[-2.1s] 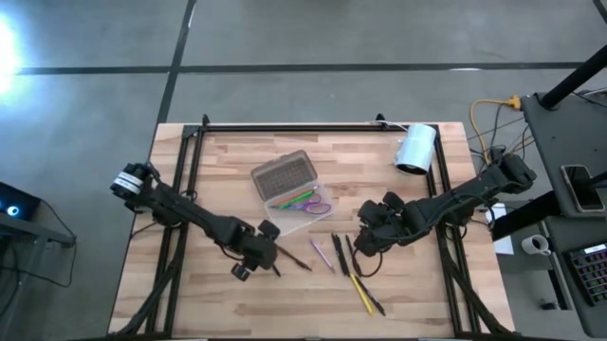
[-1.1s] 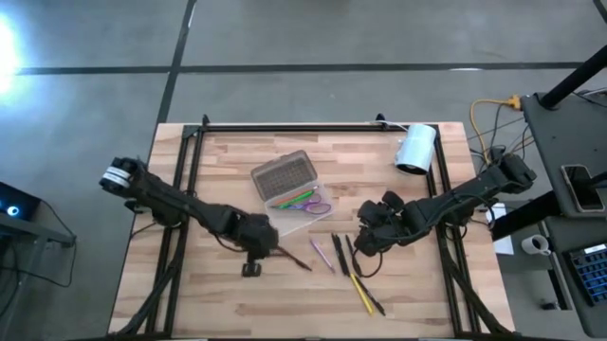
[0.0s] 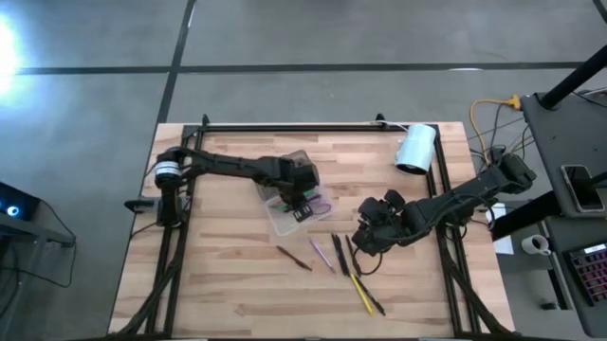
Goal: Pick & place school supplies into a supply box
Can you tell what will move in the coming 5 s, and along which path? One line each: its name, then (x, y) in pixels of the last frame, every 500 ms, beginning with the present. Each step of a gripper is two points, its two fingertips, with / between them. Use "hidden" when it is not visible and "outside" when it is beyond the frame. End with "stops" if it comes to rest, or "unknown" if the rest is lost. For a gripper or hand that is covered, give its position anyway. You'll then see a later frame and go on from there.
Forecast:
brown pen: (294, 258) (294, 258) (294, 258) (294, 258) (294, 258) (292, 259) (291, 260) (293, 256) (294, 242) (295, 217) (296, 204)
robot's left gripper: (300, 202)/(300, 203) (294, 200)/(295, 202) (298, 205)/(298, 214) (288, 246)/(284, 256) (294, 251)/(290, 261) (292, 254)/(289, 263) (294, 255)/(292, 259) (294, 256)/(294, 256) (294, 241)/(294, 241) (298, 206)/(298, 206) (294, 199)/(297, 202)

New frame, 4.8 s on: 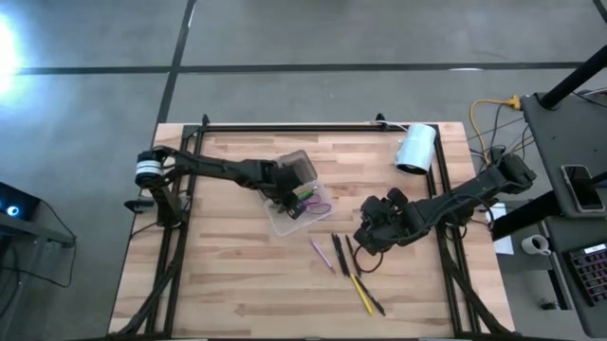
black pen: (353, 256) (353, 256) (353, 256) (353, 256) (354, 255) (356, 254) hidden hidden hidden hidden (303, 222)
robot's left gripper: (294, 203)/(295, 204) (297, 197)/(301, 202) (295, 213)/(297, 221) (271, 215)/(272, 223) (256, 206)/(256, 213) (257, 205)/(257, 212) (256, 202)/(258, 207) (253, 206)/(254, 210) (246, 201)/(247, 206) stops
robot's right gripper: (362, 216)/(370, 207) (364, 217)/(372, 208) (353, 242)/(360, 236) (349, 254)/(359, 249) (348, 257)/(356, 253) (358, 249)/(359, 249) (343, 225)/(343, 225) (312, 214)/(312, 213) (299, 215)/(298, 214) (299, 217)/(296, 209) (318, 233)/(322, 224)

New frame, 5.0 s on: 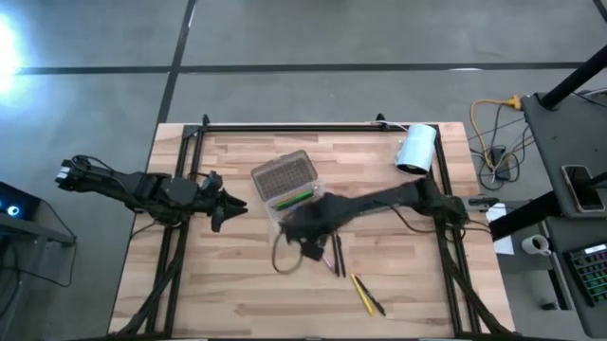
robot's left gripper: (246, 204)/(247, 209) (246, 206)/(247, 211) (246, 205)/(247, 211) (246, 205)/(247, 211) (246, 206)/(247, 211) (246, 205)/(247, 210) (247, 206)/(249, 211) (247, 203)/(247, 208) (239, 195)/(239, 200) stops
robot's right gripper: (318, 233)/(322, 224) (356, 280)/(363, 273) (368, 295)/(375, 291) (370, 297)/(376, 294) (371, 295)/(376, 291) (373, 289)/(373, 289) (334, 252)/(334, 252) (310, 208)/(309, 207) (300, 204)/(299, 204) (301, 208)/(297, 201) (314, 219)/(315, 210)

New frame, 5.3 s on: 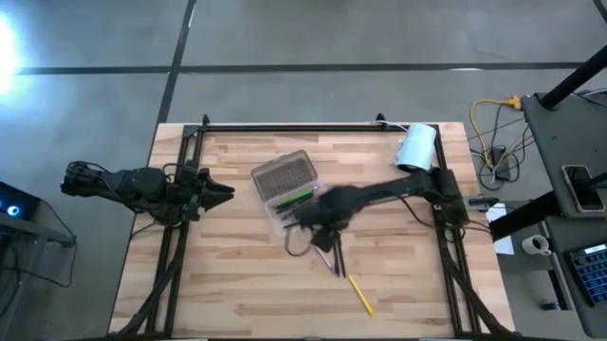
black pen: (340, 256) (340, 256) (340, 256) (341, 256) (341, 255) hidden hidden (301, 198) hidden hidden hidden
robot's right gripper: (334, 232)/(339, 224) (343, 256)/(353, 253) (341, 259)/(348, 257) (339, 259)/(345, 257) (342, 258)/(346, 256) (340, 247)/(340, 247) (314, 212)/(314, 212) (299, 193)/(300, 193) (313, 206)/(313, 204) (300, 202)/(300, 201) (296, 205)/(296, 204)

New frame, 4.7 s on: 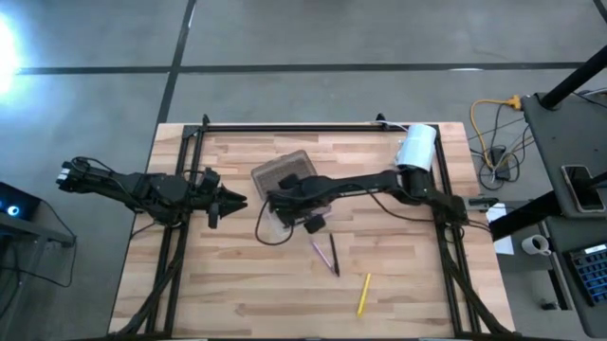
robot's right gripper: (298, 206)/(298, 205) (300, 208)/(297, 203) (305, 210)/(302, 201) (331, 232)/(330, 224) (355, 256)/(360, 249) (367, 283)/(375, 279) (363, 294)/(371, 293) (368, 292)/(374, 290) (371, 288)/(372, 288) (348, 256)/(349, 255) (318, 220)/(318, 219)

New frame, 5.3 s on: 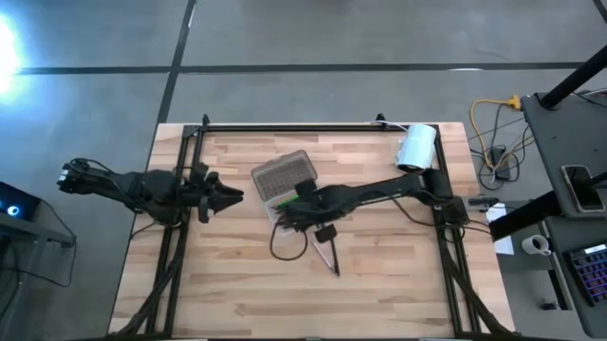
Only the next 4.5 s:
robot's right gripper: (310, 211)/(309, 209) (300, 209)/(299, 208) (301, 215)/(298, 209) (303, 217)/(301, 208) (326, 235)/(324, 227) (340, 261)/(347, 255) (333, 263)/(340, 261) (332, 252)/(339, 250) (338, 252)/(340, 251) (328, 243)/(328, 243)

